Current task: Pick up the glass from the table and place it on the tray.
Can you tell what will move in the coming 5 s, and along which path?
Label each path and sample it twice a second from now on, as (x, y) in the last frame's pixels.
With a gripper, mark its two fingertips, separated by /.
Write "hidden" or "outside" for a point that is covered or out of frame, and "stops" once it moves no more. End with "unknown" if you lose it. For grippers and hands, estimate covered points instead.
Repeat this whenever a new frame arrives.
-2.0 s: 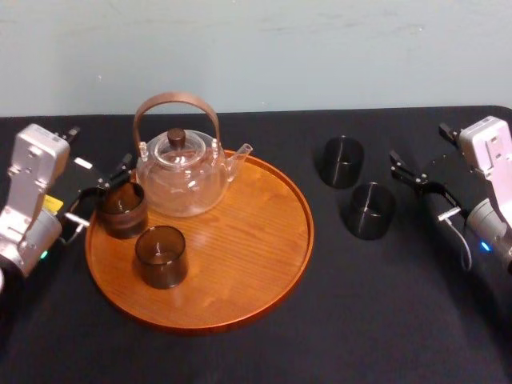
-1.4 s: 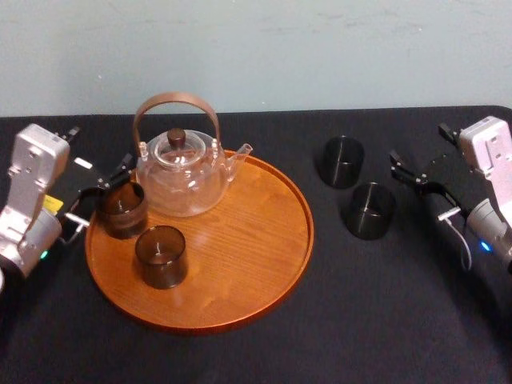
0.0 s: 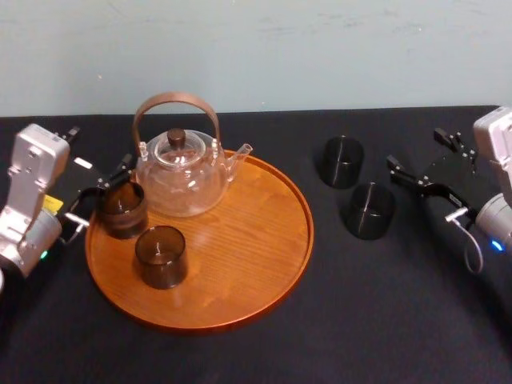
smoky brown glass cup: (370, 211) (370, 211) (370, 211) (370, 211) (370, 211) (370, 211) (370, 211) (370, 211) (370, 211) (371, 211) (372, 192)
robot's right gripper: (392, 157)/(436, 134) (395, 186)/(434, 160) (392, 224)/(426, 192) (385, 230)/(418, 201) (374, 226)/(407, 201) (371, 218)/(404, 194) (362, 213)/(394, 188) (355, 213)/(387, 189) (357, 212)/(387, 189) (357, 211)/(386, 190) (359, 196)/(388, 173)

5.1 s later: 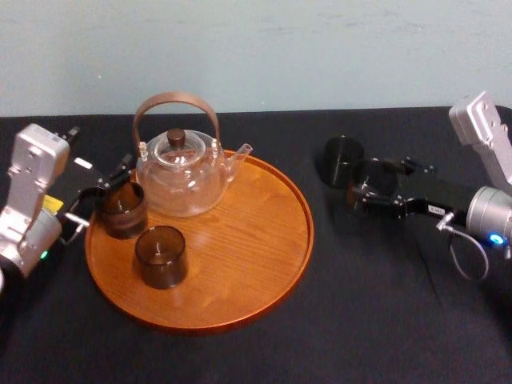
smoky brown glass cup: (373, 187) (322, 178) (283, 198) (268, 219) (263, 235) (260, 245) stops
robot's right gripper: (356, 188)/(384, 164) (310, 181)/(335, 151) (267, 202)/(290, 169) (255, 228)/(276, 195) (250, 244)/(270, 210) (248, 252)/(269, 218) (248, 253)/(271, 216) (248, 252)/(271, 215) (262, 255)/(282, 215) (296, 246)/(317, 206) (339, 205)/(370, 177)

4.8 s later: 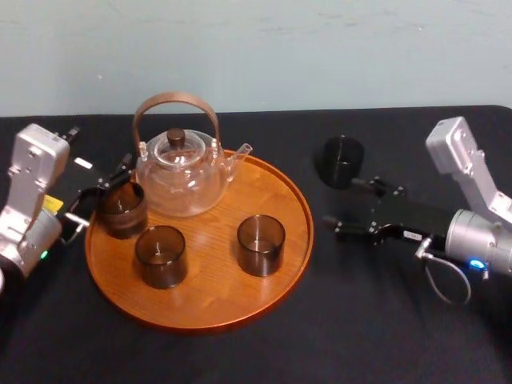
smoky brown glass cup: (342, 162) (342, 162) (342, 162) (342, 162) (342, 162) (341, 162) (339, 161) (339, 161) (342, 162) (346, 158) (320, 164)
robot's right gripper: (326, 218)/(354, 185) (354, 197)/(388, 173) (355, 187)/(391, 167) (344, 179)/(379, 160) (334, 172)/(369, 152) (325, 170)/(359, 150) (325, 169)/(358, 149) (326, 168)/(356, 150) (329, 169)/(359, 151) (334, 166)/(365, 145) (313, 177)/(339, 148)

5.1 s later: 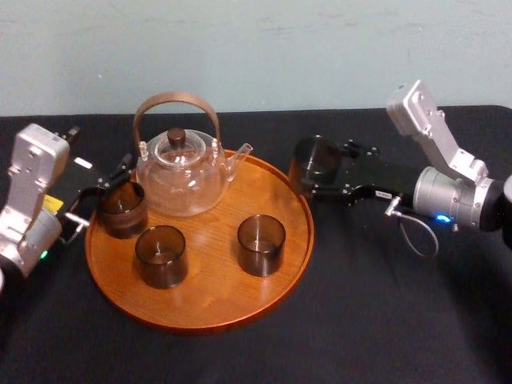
smoky brown glass cup: (314, 165) (292, 170) (274, 175) (268, 179) (270, 184) (273, 186) (270, 190) stops
robot's right gripper: (306, 179)/(331, 148) (282, 184)/(304, 151) (265, 189)/(285, 156) (259, 191)/(280, 160) (262, 197)/(282, 166) (264, 199)/(285, 169) (263, 201)/(286, 168) (263, 201)/(286, 168) (271, 201)/(294, 167) (304, 194)/(328, 160) (348, 160)/(382, 136)

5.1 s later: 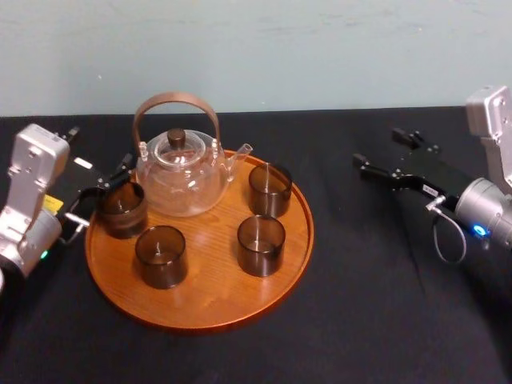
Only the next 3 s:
robot's right gripper: (357, 155)/(393, 134) (370, 166)/(409, 151) (370, 171)/(409, 156) stops

